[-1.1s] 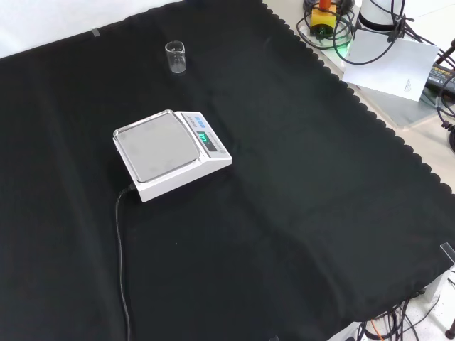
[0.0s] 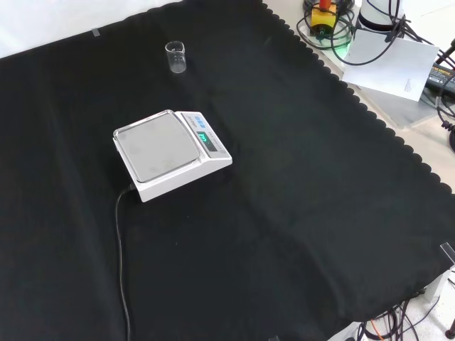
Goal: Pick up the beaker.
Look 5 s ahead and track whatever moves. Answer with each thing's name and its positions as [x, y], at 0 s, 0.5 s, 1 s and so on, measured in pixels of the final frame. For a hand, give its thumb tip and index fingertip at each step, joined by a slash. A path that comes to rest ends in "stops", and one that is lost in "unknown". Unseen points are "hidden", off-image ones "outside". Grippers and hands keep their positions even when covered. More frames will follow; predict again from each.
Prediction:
white and black robot hand: outside outside outside outside [203, 16]/[170, 11] [198, 25]/[165, 19] outside [175, 33]/[146, 29] [175, 41]/[147, 39] [181, 51]/[144, 46] [184, 57]/[153, 56]

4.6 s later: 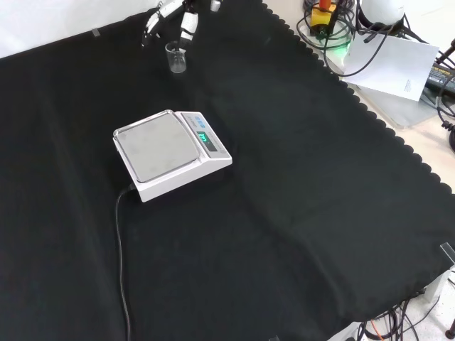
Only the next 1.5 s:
small clear glass beaker: [176, 57] [176, 57] [175, 54] [172, 49]
white and black robot hand: [182, 53]/[144, 47] [185, 59]/[155, 58] [184, 57]/[158, 59] [182, 50]/[157, 52]

